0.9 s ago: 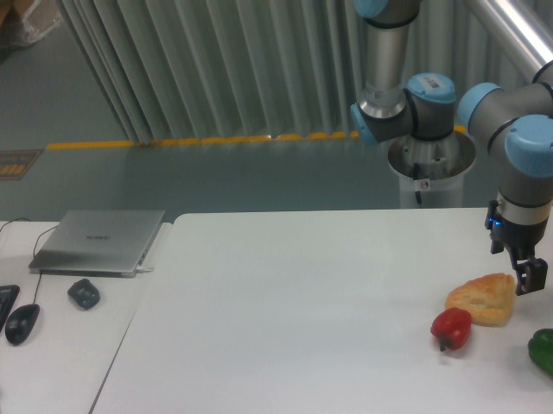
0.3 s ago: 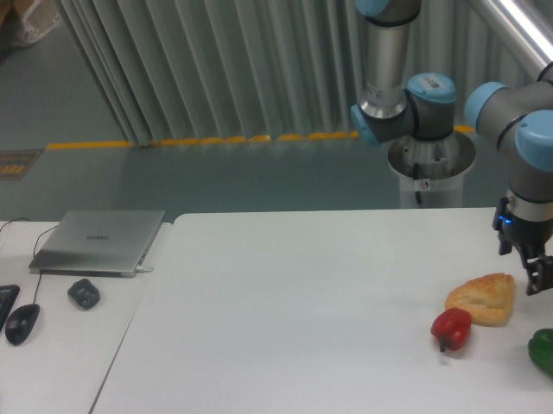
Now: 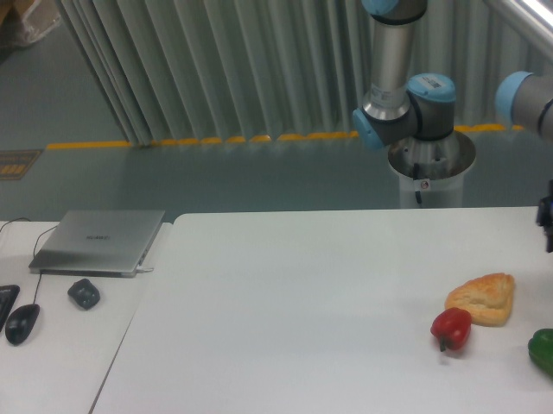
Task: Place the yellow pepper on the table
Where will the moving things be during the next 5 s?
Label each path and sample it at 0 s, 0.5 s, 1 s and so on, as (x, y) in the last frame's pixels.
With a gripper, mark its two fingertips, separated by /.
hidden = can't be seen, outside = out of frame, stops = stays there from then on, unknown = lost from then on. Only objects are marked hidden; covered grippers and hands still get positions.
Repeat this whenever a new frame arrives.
yellow bell pepper: hidden hidden hidden hidden hidden hidden hidden hidden hidden (548, 285) (516, 302)
gripper: outside/(541, 251) outside outside outside outside outside outside outside outside outside/(549, 272) (508, 301)/(491, 288)

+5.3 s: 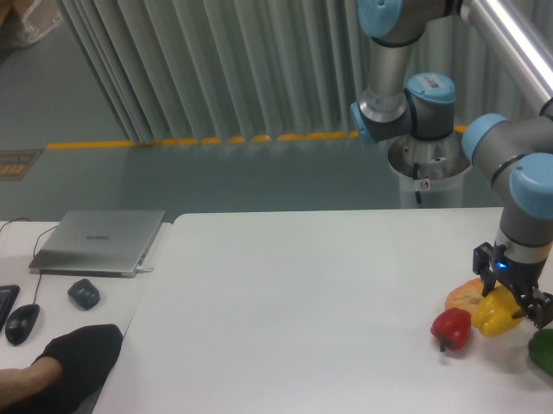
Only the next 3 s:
yellow bell pepper: (499, 311) (503, 325) (505, 332) stops
gripper: (509, 310)/(493, 296) (518, 325)/(500, 309) (528, 333)/(489, 299) (508, 301)/(472, 269) (466, 263)/(449, 225) (441, 253)/(429, 216) unknown

